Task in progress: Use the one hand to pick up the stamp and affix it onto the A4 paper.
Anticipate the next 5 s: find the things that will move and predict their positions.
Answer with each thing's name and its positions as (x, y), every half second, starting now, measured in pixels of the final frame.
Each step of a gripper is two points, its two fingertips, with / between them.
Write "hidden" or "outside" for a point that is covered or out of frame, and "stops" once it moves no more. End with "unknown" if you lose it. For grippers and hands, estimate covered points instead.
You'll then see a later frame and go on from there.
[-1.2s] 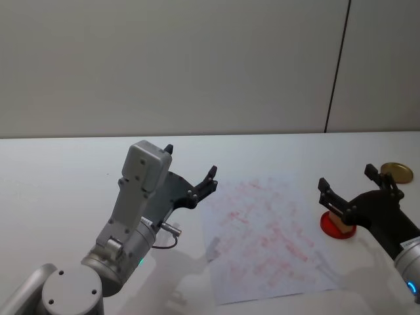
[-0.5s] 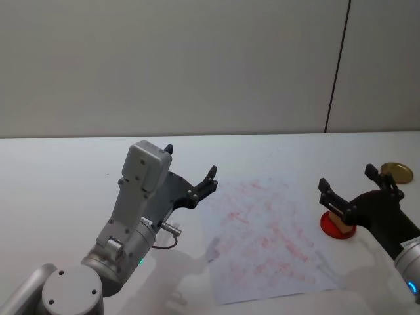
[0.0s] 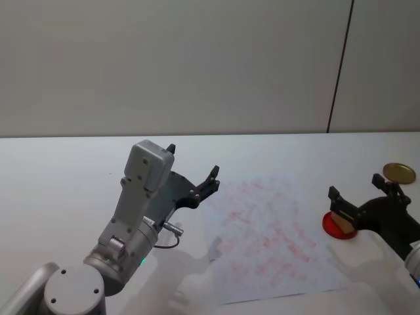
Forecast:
wooden block stamp: (344, 219) (344, 219) (344, 219) (344, 219) (343, 217) (335, 212) (311, 202) (291, 214) (279, 232) (278, 238) (278, 236)
robot's right gripper: (325, 199)/(365, 186) (330, 214)/(367, 201) (324, 225)/(360, 212) (322, 229)/(353, 218) (330, 228)/(345, 223) (332, 223)/(340, 219) (304, 213)/(311, 208) (281, 226)/(288, 221) (274, 244)/(281, 240) (273, 250)/(280, 246) (273, 252)/(280, 247)

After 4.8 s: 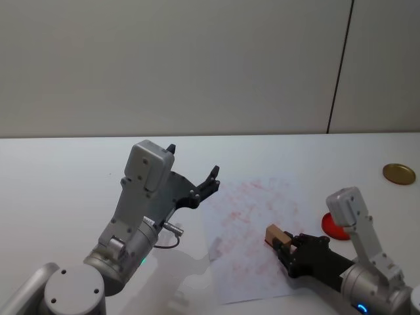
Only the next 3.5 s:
wooden block stamp: (278, 238) (279, 234) (296, 193) (331, 184) (340, 197) (339, 204) (339, 209) (341, 211)
robot's right gripper: (273, 251)/(280, 247) (273, 246)/(280, 241) (288, 206)/(296, 202) (323, 196)/(331, 193) (334, 208)/(342, 205) (332, 216)/(340, 213) (332, 220)/(340, 217) (325, 222)/(347, 213)

